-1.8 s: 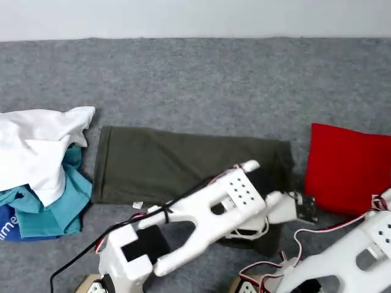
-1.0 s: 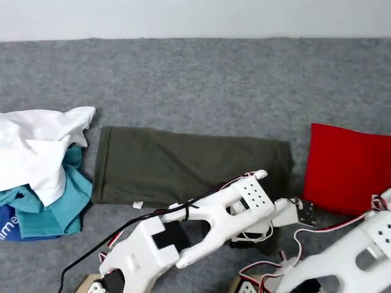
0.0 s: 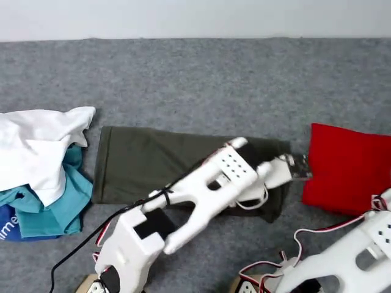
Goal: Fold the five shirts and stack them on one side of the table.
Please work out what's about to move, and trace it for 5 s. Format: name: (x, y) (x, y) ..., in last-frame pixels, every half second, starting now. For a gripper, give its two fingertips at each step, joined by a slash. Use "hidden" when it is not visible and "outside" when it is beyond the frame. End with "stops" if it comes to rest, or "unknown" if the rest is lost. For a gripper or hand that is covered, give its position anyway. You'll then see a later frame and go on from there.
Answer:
dark olive green shirt: (193, 172) (191, 170) (191, 170) (191, 170) (191, 170) (191, 170) (191, 170) (191, 170) (191, 170) (196, 168) (224, 169)
left gripper: (236, 195)/(235, 199) (220, 181)/(218, 185) (211, 179)/(210, 183) (203, 181)/(206, 189) (185, 180)/(192, 190) (151, 170)/(162, 177) (118, 159)/(132, 165) (99, 159)/(116, 162) (112, 166)/(119, 168) (130, 148)/(134, 149) (192, 146)/(195, 149)
right gripper: (368, 228)/(374, 231) (367, 228)/(372, 231) (367, 228)/(372, 231) (367, 228)/(372, 231) (366, 229)/(372, 231) (363, 231)/(369, 233) (360, 233)/(366, 235) stops

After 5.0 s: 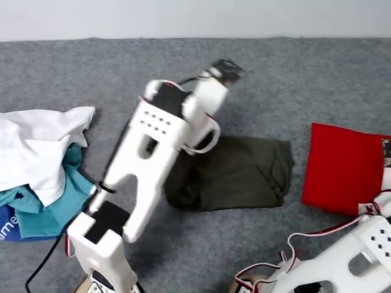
dark olive green shirt: (224, 169) (234, 170) (242, 171) (243, 171) (246, 173) (249, 176) (250, 179) (250, 181) (250, 184) stops
left gripper: (192, 146)/(195, 149) (236, 155)/(240, 158) (272, 157)/(276, 163) (235, 138)/(243, 145) (236, 169)/(242, 175) (254, 190)/(258, 196) (272, 199)/(274, 206) (280, 209)/(281, 216) (287, 220)/(289, 226) (264, 179)/(268, 186) (230, 158)/(235, 162)

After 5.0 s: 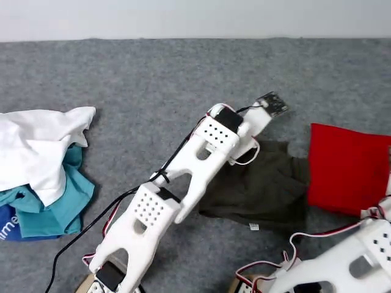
dark olive green shirt: (253, 184) (246, 183) (244, 183) (240, 180) (239, 179) (239, 179) (239, 180) (239, 180) (240, 180) (242, 181) (244, 182)
left gripper: (230, 158)/(235, 162) (211, 144)/(217, 149) (211, 148)/(216, 152) (200, 138)/(206, 143) (223, 159)/(229, 165) (256, 188)/(260, 195) (269, 202)/(272, 209) (268, 205)/(272, 210) (270, 209)/(272, 214) (276, 217)/(279, 222) (275, 220)/(278, 227)

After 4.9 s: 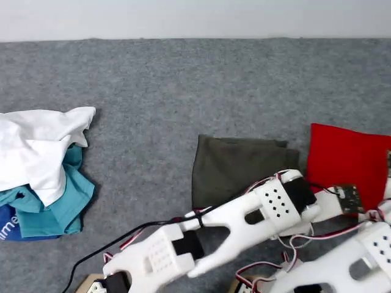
dark olive green shirt: (244, 182) (244, 182) (244, 182) (244, 182) (244, 182) (244, 179) (246, 175) (246, 175) (246, 173) (244, 163) (241, 146)
left gripper: (282, 227)/(284, 234) (248, 190)/(253, 197) (200, 155)/(208, 161) (103, 131)/(116, 133) (59, 134)/(70, 135) (62, 136)/(72, 137) stops
right gripper: (358, 239)/(364, 242) (352, 234)/(358, 236) (338, 224)/(346, 225) (301, 192)/(314, 194) (287, 170)/(299, 170) (288, 162)/(293, 162) (284, 152)/(292, 153) (269, 164)/(284, 165) (262, 177)/(275, 176) (264, 159)/(270, 156) (262, 129)/(268, 125)

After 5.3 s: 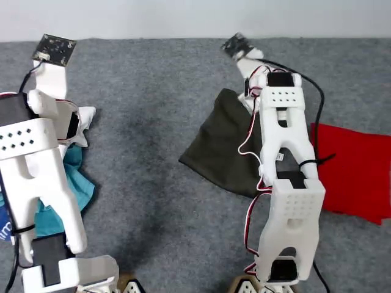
dark olive green shirt: (241, 145) (241, 145) (241, 145) (244, 142) (266, 141) (300, 143) (335, 144) (343, 156) (346, 169) stops
left gripper: (64, 138)/(73, 140) (64, 138)/(73, 140) (64, 142)/(74, 143) (64, 142)/(74, 143) (64, 142)/(74, 143) (64, 142)/(74, 143) (64, 142)/(74, 143) (64, 142)/(74, 143) (64, 142)/(74, 144) (61, 147)/(71, 149) (52, 162)/(63, 165)
right gripper: (260, 116)/(271, 110) (243, 129)/(261, 127) (233, 133)/(253, 139) (246, 138)/(256, 140) (272, 140)/(278, 142) (308, 141)/(314, 143) (343, 142)/(349, 145) (358, 151)/(364, 154) (367, 161)/(373, 165) (364, 164)/(375, 170) (352, 179)/(367, 187)

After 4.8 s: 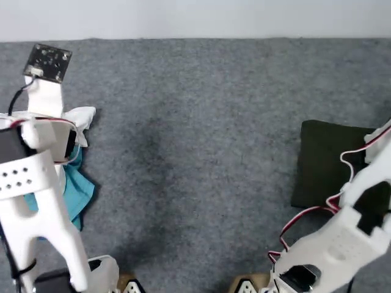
white shirt: (35, 149) (35, 149) (35, 149) (35, 147) (41, 130) (140, 136) (167, 145) (171, 150) (171, 150) (172, 149) (176, 148)
left gripper: (57, 155)/(68, 157) (43, 172)/(56, 175) (23, 169)/(43, 173) (30, 161)/(39, 164) (51, 137)/(56, 139) (176, 120)/(181, 123) (208, 113)/(221, 119) (136, 123)/(150, 127) (68, 141)/(79, 142) (65, 146)/(76, 148) (65, 147)/(76, 149)
right gripper: (362, 167)/(378, 175) (337, 197)/(351, 204) (328, 211)/(339, 216) (323, 215)/(332, 219) (321, 217)/(330, 220) (321, 217)/(330, 220) (321, 217)/(330, 220) (284, 212)/(298, 210) (240, 214)/(256, 205) (235, 202)/(243, 196) (253, 165)/(260, 161)

